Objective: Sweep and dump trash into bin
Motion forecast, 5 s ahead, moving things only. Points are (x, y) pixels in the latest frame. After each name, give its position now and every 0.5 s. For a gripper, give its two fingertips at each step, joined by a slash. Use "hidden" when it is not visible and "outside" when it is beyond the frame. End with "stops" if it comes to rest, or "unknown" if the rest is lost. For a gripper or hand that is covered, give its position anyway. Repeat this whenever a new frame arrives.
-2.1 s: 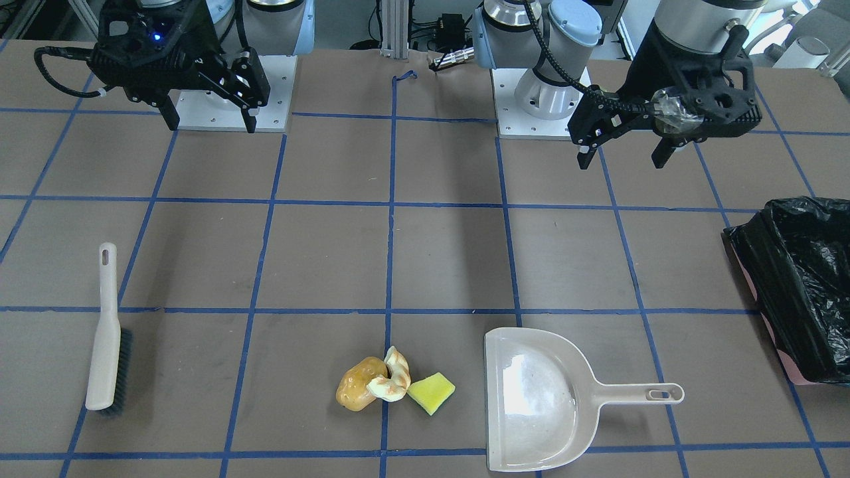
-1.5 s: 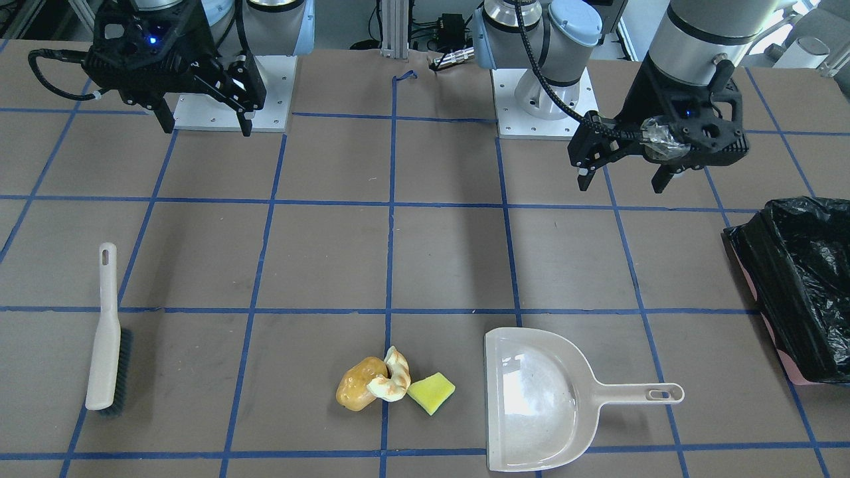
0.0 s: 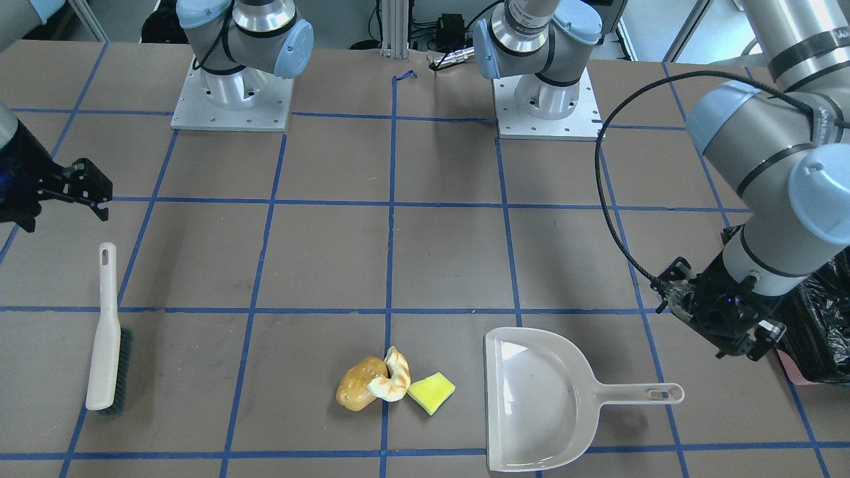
white hand brush: (106, 340) (106, 340) (106, 340) (106, 340) (106, 340) (111, 338) (107, 345) (180, 339) (255, 334) (305, 330) (330, 330)
robot's left gripper: (714, 356)/(660, 315) (699, 389)/(658, 339) (657, 414)/(631, 361) (640, 420)/(620, 371) (633, 415)/(622, 383) (629, 407)/(623, 387) (628, 405)/(622, 385) (627, 402)/(622, 382) stops
robot's right gripper: (109, 227)/(42, 237) (119, 260)/(58, 275) (120, 269)/(64, 285) (136, 265)/(83, 281) (137, 269)/(96, 282) (125, 274)/(110, 279) (125, 280)/(109, 283) (206, 289)/(190, 288) (292, 274)/(278, 272) (338, 261)/(324, 258) (360, 267)/(346, 264)

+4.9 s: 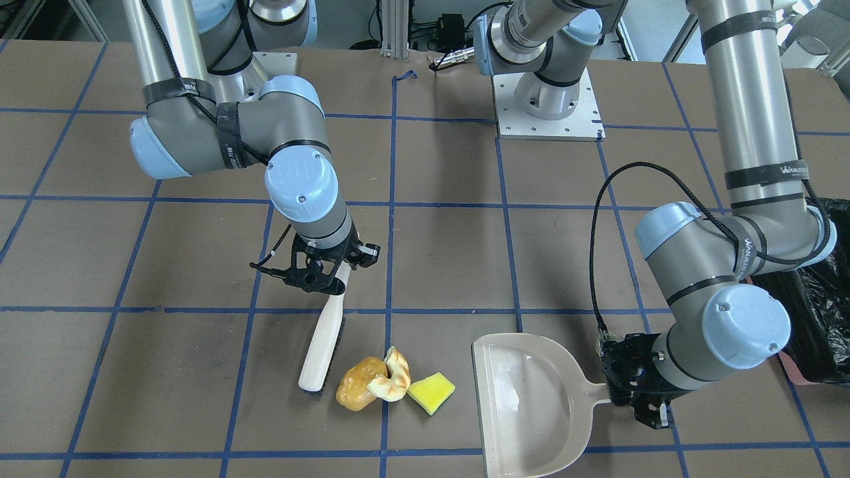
white hand brush: (325, 328) (354, 341) (393, 352) (436, 364) (474, 360) (508, 355) (498, 351) (483, 350) (439, 375) (427, 402) (426, 431)
brown potato: (361, 384) (373, 391) (412, 412) (458, 439) (466, 447) (474, 454) stops
pale curved food scrap: (392, 376) (399, 376) (437, 383) (483, 396) (488, 396) (493, 396) stops
yellow and green sponge piece: (430, 393) (436, 393) (467, 385) (503, 373) (518, 369) (531, 365) stops
robot's right gripper: (357, 265)/(344, 262) (383, 277)/(370, 274) (420, 287)/(407, 284) (466, 295)/(452, 292) (509, 290)/(495, 288) (536, 286)/(522, 284) (537, 281)/(522, 278) (504, 276)/(489, 273) (453, 298)/(438, 296) (428, 329)/(413, 328) (432, 361)/(417, 359)

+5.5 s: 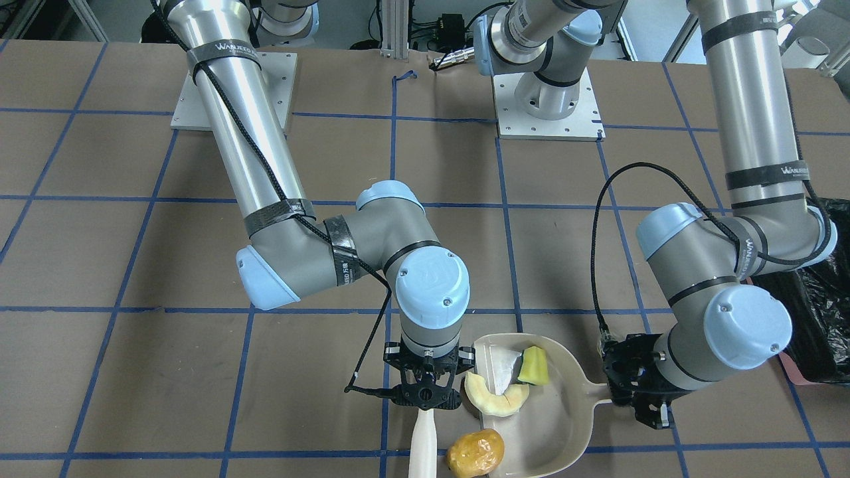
white hand brush: (424, 458) (451, 436) (478, 414) (506, 392) (430, 392) (353, 392) (271, 385) (184, 371) (101, 359) (87, 365) (87, 365)
beige dustpan: (543, 402) (543, 402) (543, 402) (543, 402) (561, 402) (579, 402) (630, 392) (711, 371) (790, 346) (832, 249) hidden
brown potato: (475, 454) (497, 448) (519, 443) (540, 437) (558, 435) (575, 434) (629, 421) (718, 399) (801, 378) hidden hidden
pale curved food scrap: (495, 397) (508, 392) (521, 386) (534, 381) (544, 379) (554, 378) (600, 366) (678, 343) (752, 323) hidden hidden
yellow and green sponge piece: (533, 366) (537, 368) (541, 369) (546, 370) (560, 371) (575, 372) (623, 360) (702, 336) (777, 315) hidden hidden
robot's left gripper: (622, 404)/(617, 384) (621, 404)/(616, 384) (620, 404)/(615, 384) (621, 404)/(615, 384) (621, 404)/(616, 384) (638, 403)/(631, 384) (686, 392)/(677, 373) (803, 358)/(791, 338) outside outside outside
robot's right gripper: (437, 373)/(422, 372) (463, 362)/(449, 361) (492, 340)/(477, 339) (517, 319)/(503, 318) (501, 308)/(486, 306) (419, 304)/(403, 301) (276, 285)/(259, 284) (158, 278)/(140, 278) (114, 290)/(97, 291) (114, 298)/(99, 298) (124, 298)/(109, 297)

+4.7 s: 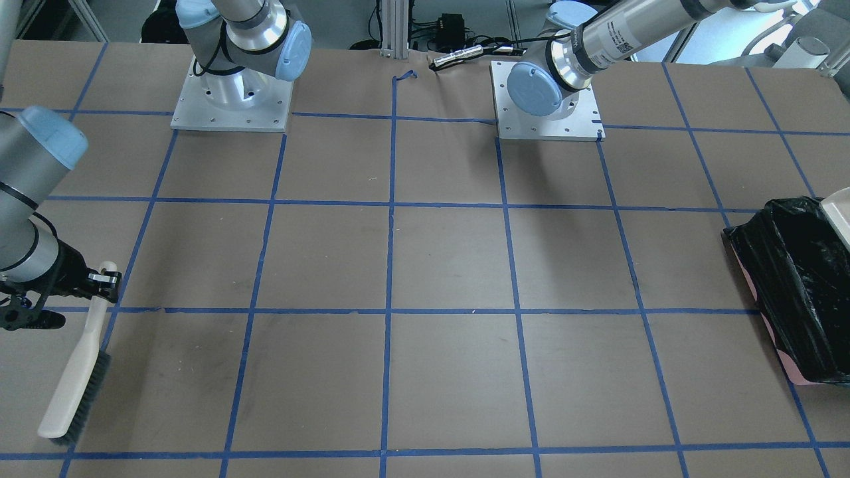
white hand brush: (82, 366) (89, 364) (96, 362) (97, 359) stops
beige dustpan: (845, 219) hidden hidden hidden (843, 281) (791, 341) (714, 358) (636, 375) (563, 390) (557, 390) (552, 389)
robot's left gripper: outside outside outside outside outside outside (750, 393)/(743, 370) (671, 398)/(667, 377) (639, 407)/(636, 387) (627, 405)/(625, 385) (647, 417)/(640, 374)
robot's right gripper: (117, 298)/(102, 298) (127, 297)/(113, 297) (130, 297)/(114, 296) (136, 298)/(102, 297) (124, 283)/(69, 281) (89, 210)/(22, 207) (157, 200)/(85, 199) (219, 189)/(147, 191) (221, 181)/(148, 182) (221, 175)/(148, 176) (222, 171)/(149, 172)

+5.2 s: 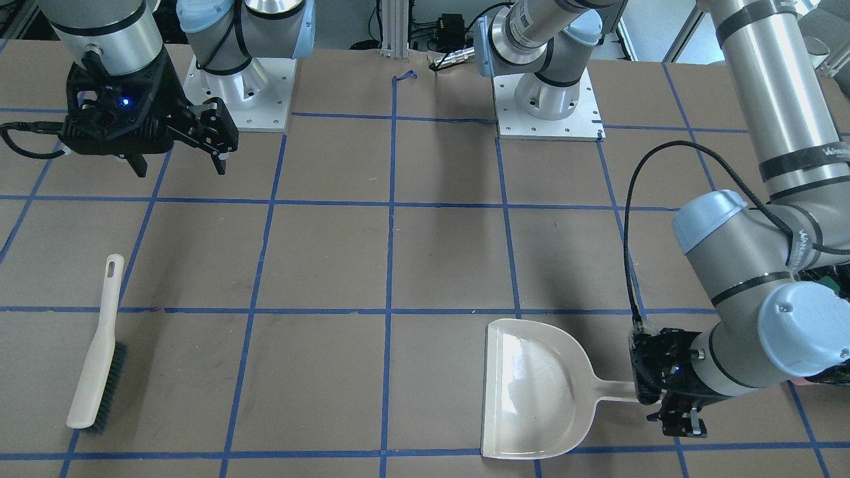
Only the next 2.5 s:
robot's left gripper: (658, 407)/(648, 361) (635, 328)/(607, 279) (622, 241)/(573, 203) (620, 203)/(563, 183) (612, 184)/(554, 169) (618, 182)/(551, 168)
robot's right gripper: (222, 169)/(150, 171) (230, 160)/(159, 163) (236, 156)/(166, 161) stops

